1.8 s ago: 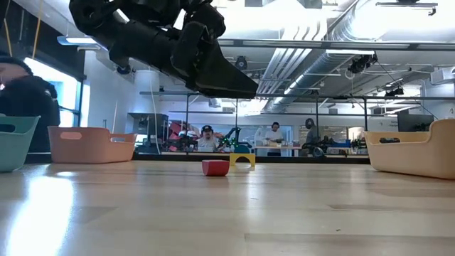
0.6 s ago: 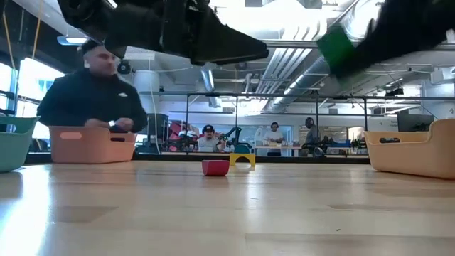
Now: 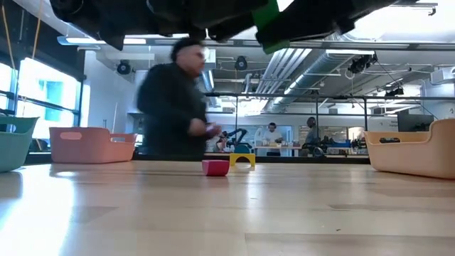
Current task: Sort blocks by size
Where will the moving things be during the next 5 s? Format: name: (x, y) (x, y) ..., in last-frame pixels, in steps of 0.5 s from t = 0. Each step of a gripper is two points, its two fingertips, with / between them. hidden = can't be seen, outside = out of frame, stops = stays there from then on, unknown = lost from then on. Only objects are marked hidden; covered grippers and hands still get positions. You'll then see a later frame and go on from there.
green block: (269, 26) (253, 36) (247, 41) (241, 48) (194, 66) (134, 98) hidden hidden hidden hidden hidden
robot's left gripper: (274, 10)/outside (276, 10)/(273, 2) (274, 9)/(274, 8) (271, 23)/(270, 22) (231, 53)/(231, 53) (139, 105)/(140, 106) (112, 131)/(114, 131) (109, 126)/(117, 129) (167, 96)/(171, 89) (187, 69)/(187, 58) (190, 78)/(191, 69)
robot's right gripper: (257, 41)/(260, 43) (238, 43)/(240, 45) (232, 47)/(235, 50) (232, 49)/(238, 54) (271, 39)/(276, 41) (278, 38)/(281, 41) (279, 42)/(283, 45) (281, 47)/(285, 50) (270, 61)/(274, 66) (233, 100)/(235, 102) (203, 153)/(203, 148)

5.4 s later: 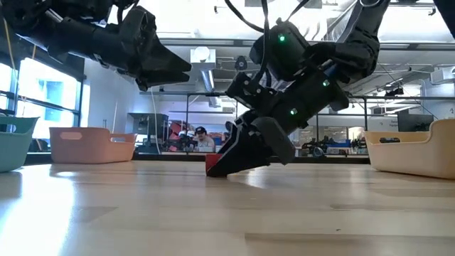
red block: (217, 166) (250, 133) (317, 94) (410, 121) (422, 142) hidden hidden hidden hidden hidden hidden
robot's left gripper: (190, 78)/(191, 69) (190, 79)/(191, 70) (189, 80)/(191, 71) (189, 80)/(191, 71) (189, 79)/(191, 70) (190, 78)/(192, 69) (200, 71)/(205, 66) (237, 104)/(239, 103) (239, 133)/(240, 135) (244, 142)/(243, 145) (243, 151)/(241, 154)
robot's right gripper: (210, 175)/(210, 167) (215, 173)/(214, 171) (319, 95)/(313, 98) (407, 132)/(417, 129) (413, 143)/(428, 136) (377, 109)/(393, 105) (288, 78)/(295, 84) (281, 90)/(286, 103) (276, 107)/(280, 119) (273, 98)/(277, 112) (271, 93)/(276, 109)

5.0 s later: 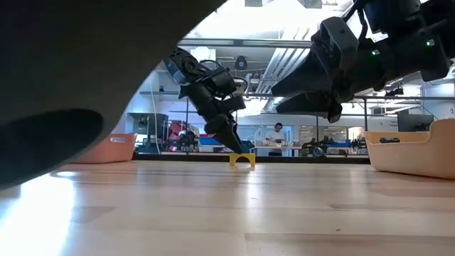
blue half-round block: (242, 149) (242, 149) (243, 129) (250, 95) (257, 78) (260, 70) (263, 63) (279, 60) (352, 70) hidden hidden
robot's left gripper: (243, 151)/(241, 154) (242, 151)/(241, 153) (242, 136)/(241, 137) (247, 99)/(242, 94) (263, 81)/(258, 73) (266, 76)/(260, 67) (266, 68)/(260, 59) (269, 68)/(262, 54) (247, 68)/(239, 53) (236, 99)/(235, 95) (231, 100)/(232, 95)
robot's right gripper: (271, 93)/(276, 109) (272, 96)/(276, 111) (273, 96)/(277, 110) (258, 55)/(256, 45) (273, 62)/(264, 43) (271, 71)/(264, 53) (266, 73)/(263, 62) (268, 69)/(266, 63) (359, 81)/(357, 78) (427, 121)/(432, 117) (425, 135)/(431, 132)

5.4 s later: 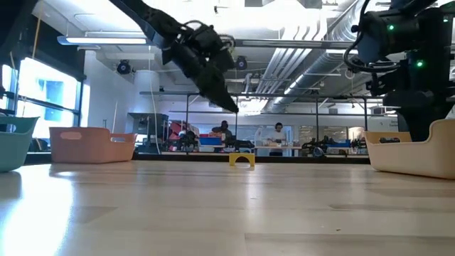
yellow arch block: (242, 159) (242, 159) (242, 160) (242, 161) (242, 161) (238, 157) (242, 117) (123, 73) hidden hidden hidden
robot's left gripper: (237, 113)/(236, 111) (230, 145)/(229, 145) (238, 154)/(235, 157) (237, 154)/(236, 156) (234, 158)/(233, 160) (232, 158)/(232, 159) (234, 115)/(234, 117) (160, 80)/(160, 80) outside outside outside
robot's right gripper: (418, 146)/(427, 141) (376, 121)/(391, 123) (327, 61)/(335, 72) (327, 55)/(335, 67) (333, 48)/(339, 62) (333, 48)/(339, 62) (331, 47)/(338, 60) (326, 87)/(332, 96) (315, 94)/(324, 98) (313, 93)/(322, 97) (313, 98)/(322, 102)

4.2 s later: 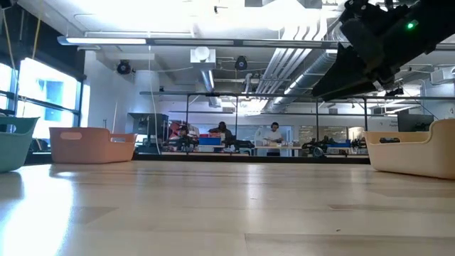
robot's left gripper: outside outside (15, 78)/(0, 64) (137, 29)/(127, 14) (145, 37)/(142, 30) (117, 40)/(112, 35) (111, 34)/(111, 33) (112, 41)/(112, 41) (110, 48)/(110, 48) stops
robot's right gripper: (312, 94)/(322, 98) (313, 93)/(322, 97) (314, 113)/(317, 118) (274, 60)/(272, 63) (332, 37)/(331, 37) (347, 53)/(347, 53) (355, 40)/(355, 40) (358, 48)/(358, 48) (358, 52)/(358, 52) (364, 73)/(364, 73) (365, 54)/(365, 55)

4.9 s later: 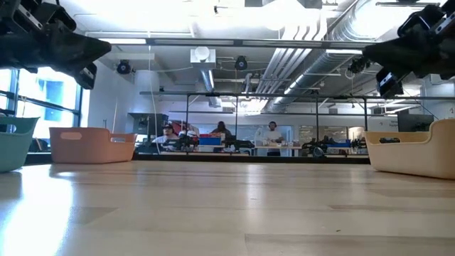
robot's left gripper: (110, 48)/(110, 48) (110, 52)/(110, 52) (110, 52)/(110, 52) (110, 52)/(110, 52) (101, 48)/(101, 48) stops

